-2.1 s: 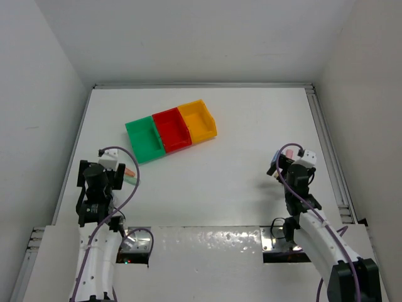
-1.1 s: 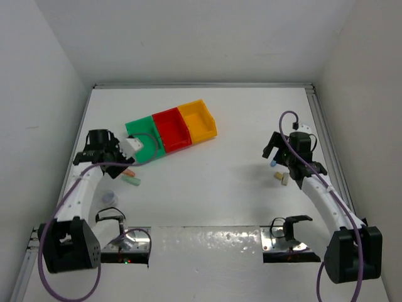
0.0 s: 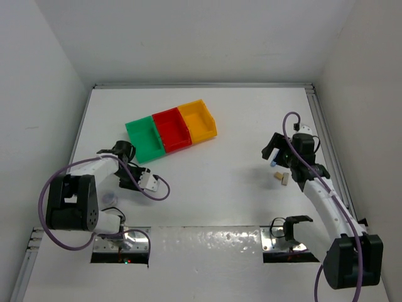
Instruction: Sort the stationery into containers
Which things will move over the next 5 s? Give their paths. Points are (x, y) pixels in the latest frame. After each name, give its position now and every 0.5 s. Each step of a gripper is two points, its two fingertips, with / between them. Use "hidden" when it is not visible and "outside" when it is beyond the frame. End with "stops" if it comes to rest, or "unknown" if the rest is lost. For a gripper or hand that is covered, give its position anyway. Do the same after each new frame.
orange highlighter: hidden hidden (126, 171) (126, 171) (126, 171) (126, 171) (126, 171) (124, 159) (127, 128) (147, 139) (144, 141)
robot's left gripper: (138, 181)/(136, 188) (138, 182)/(138, 184) (152, 136)/(153, 138) (141, 127)/(142, 127) (136, 129)/(142, 127) (116, 158)/(122, 153) (122, 174)/(130, 168) (121, 174)/(124, 172) (131, 126)/(134, 124) (147, 140)/(150, 139) (143, 143)/(148, 141)
robot's right gripper: (264, 150)/(282, 157) (267, 151)/(286, 159) (266, 152)/(285, 160) (266, 152)/(285, 160) (266, 153)/(285, 161) (265, 154)/(285, 162) (268, 155)/(287, 162) stops

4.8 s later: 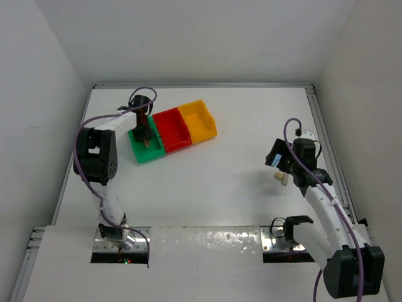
blue highlighter: (276, 158) (276, 158) (276, 158) (276, 158) (275, 158) (230, 138) hidden (189, 127) (142, 130) (146, 143) (141, 147)
robot's left gripper: (144, 141)/(148, 140) (141, 138)/(147, 137) (134, 106)/(143, 104) (113, 100)/(123, 97) (124, 103)/(133, 101) (187, 115)/(195, 118) (205, 128)/(211, 131) (204, 127)/(206, 128) (143, 126)/(145, 126) (148, 136)/(150, 136) (141, 123)/(151, 123)
robot's right gripper: (268, 157)/(287, 164) (268, 158)/(287, 165) (276, 146)/(288, 153) (272, 159)/(281, 162) (275, 160)/(278, 161) (226, 140)/(229, 139) (205, 136)/(207, 134) (198, 137)/(209, 132) (214, 137)/(235, 132) (226, 140)/(248, 136) (263, 138)/(266, 138)

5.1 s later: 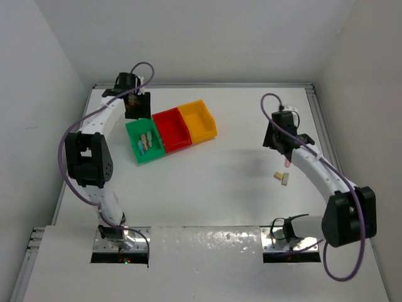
pink highlighter: (288, 158) (288, 158) (288, 158) hidden hidden hidden hidden (146, 137) (155, 141) stops
robot's left gripper: (141, 119)/(150, 118) (131, 103)/(141, 103) (124, 109)/(134, 108) (150, 110)/(159, 110) (186, 122)/(194, 125) (193, 124)/(195, 124) (176, 123)/(177, 123) (147, 133)/(148, 133) (147, 135)/(158, 133) (132, 115)/(145, 113) (109, 125)/(122, 120)
robot's right gripper: (268, 141)/(277, 143) (284, 159)/(298, 165) (288, 161)/(288, 161) (247, 139)/(249, 139) (200, 132)/(202, 132) (192, 132)/(194, 132) (186, 138)/(206, 130) (205, 138)/(226, 131) (215, 141)/(236, 135) (271, 159)/(281, 163) (285, 174)/(290, 177)

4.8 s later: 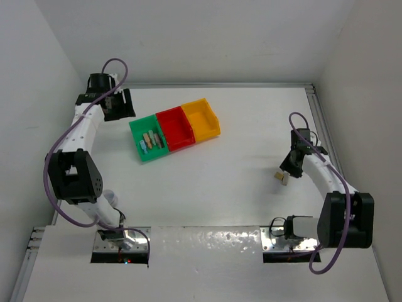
grey-white eraser: (285, 179) hidden hidden hidden hidden hidden (199, 121) stops
tan eraser: (278, 176) (277, 176) (276, 174) (276, 174) hidden hidden (276, 174) (276, 174) (275, 173) (270, 169) hidden
robot's left gripper: (121, 118)/(134, 115) (103, 127)/(116, 122) (102, 127)/(115, 122) (95, 129)/(107, 123) (90, 136)/(102, 130) (89, 141)/(101, 134) (89, 142)/(101, 135) (90, 142)/(102, 135) (90, 142)/(102, 135) (88, 139)/(99, 132) (87, 136)/(99, 129)
robot's right gripper: (285, 171)/(290, 174) (285, 182)/(290, 185) (283, 179)/(286, 181) (273, 150)/(273, 150) (201, 102)/(202, 102) (197, 118)/(200, 116) (198, 111)/(208, 105) (257, 149)/(278, 152) (266, 173)/(282, 176) (273, 171)/(277, 172) (232, 113)/(236, 115)

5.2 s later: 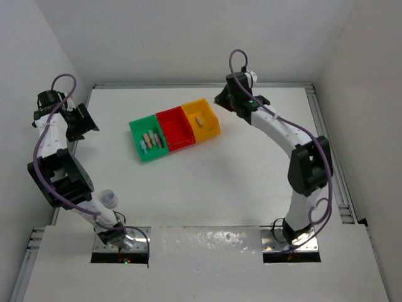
small clear round jar: (109, 198) (109, 198) (109, 198) (109, 198) (109, 198) (109, 198) (109, 198) (109, 198) hidden hidden (166, 111)
robot's left gripper: (87, 136)/(98, 129) (79, 140)/(91, 132) (79, 140)/(91, 132) (80, 142)/(93, 136) (89, 166)/(107, 177) (93, 172)/(110, 187) (97, 176)/(114, 191) (103, 193)/(118, 207) (104, 193)/(113, 200) (105, 169)/(115, 176) (168, 111)/(174, 120)
robot's right gripper: (218, 98)/(222, 101) (201, 104)/(204, 107) (205, 115)/(208, 118) (202, 115)/(212, 125) (199, 98)/(215, 106) (209, 123)/(226, 127) (221, 127)/(239, 129) (228, 126)/(247, 127) (237, 130)/(257, 130) (242, 131)/(262, 132) (248, 139)/(268, 140)

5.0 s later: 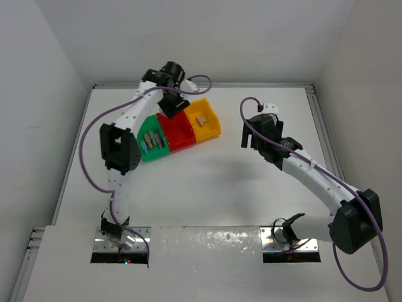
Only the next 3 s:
small clear round jar: (166, 111) (174, 122) (176, 128) stops
robot's left gripper: (164, 109)/(171, 118) (173, 122)/(179, 131) (174, 128)/(180, 137) (174, 126)/(182, 137) (166, 95)/(179, 108) (83, 129)/(105, 127) (82, 143)/(103, 140)
robot's right gripper: (247, 138)/(267, 139) (253, 146)/(273, 148) (253, 145)/(273, 148) (254, 144)/(274, 147) (253, 146)/(275, 149) (277, 145)/(299, 152) (280, 147)/(301, 155)

